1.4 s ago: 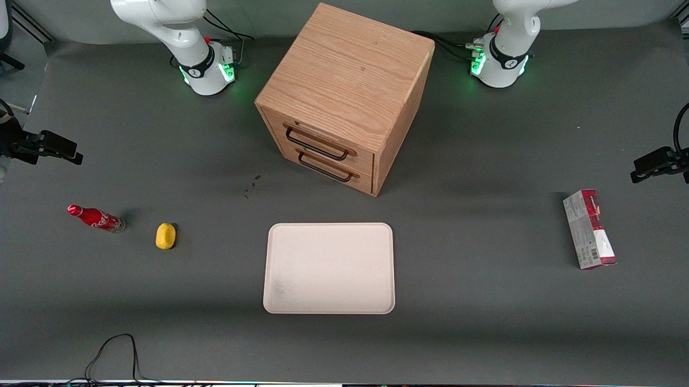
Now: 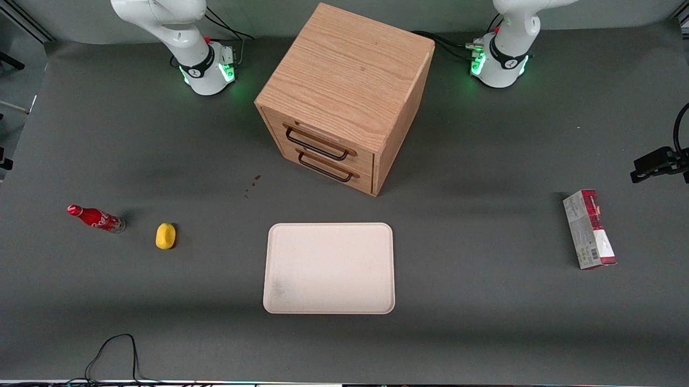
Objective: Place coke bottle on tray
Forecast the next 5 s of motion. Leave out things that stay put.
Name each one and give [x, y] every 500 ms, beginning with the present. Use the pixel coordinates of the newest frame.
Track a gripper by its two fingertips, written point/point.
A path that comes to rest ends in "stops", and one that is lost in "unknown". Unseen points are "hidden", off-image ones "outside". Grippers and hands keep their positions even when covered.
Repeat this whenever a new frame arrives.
red coke bottle: [98, 219] [98, 219] [98, 219] [98, 219] [98, 219] [98, 219] [94, 219] [65, 217] [77, 208] [90, 199] [178, 215]
gripper: outside/[11, 167] outside/[22, 177] [22, 201]/[57, 195] [52, 213]/[83, 209] [64, 215]/[93, 210] [72, 215]/[91, 211] [76, 216]/[86, 213] [18, 209]/[31, 205] outside [48, 189]/[64, 182] [201, 215]/[215, 208]

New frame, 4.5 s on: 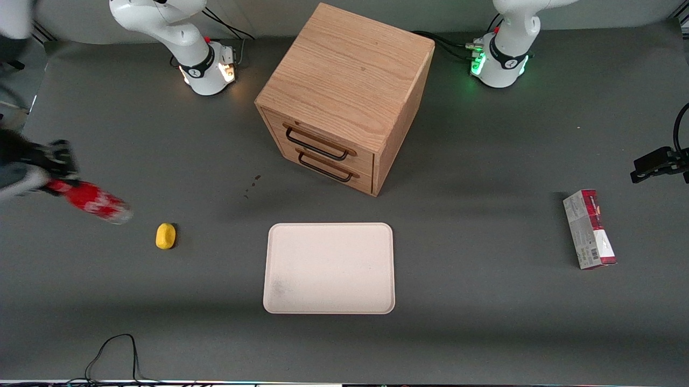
red coke bottle: [90, 199] [183, 216] [261, 235] [273, 259] [281, 269] stops
gripper: [57, 191]/[74, 183] [205, 216]/[219, 209] [245, 230]/[258, 223] [265, 263]/[276, 257] [274, 270]/[284, 264] [263, 274]/[289, 261] [220, 227]/[259, 214] [141, 182]/[186, 174] [97, 153]/[140, 150] [67, 156]/[109, 157] [49, 156]/[91, 160]

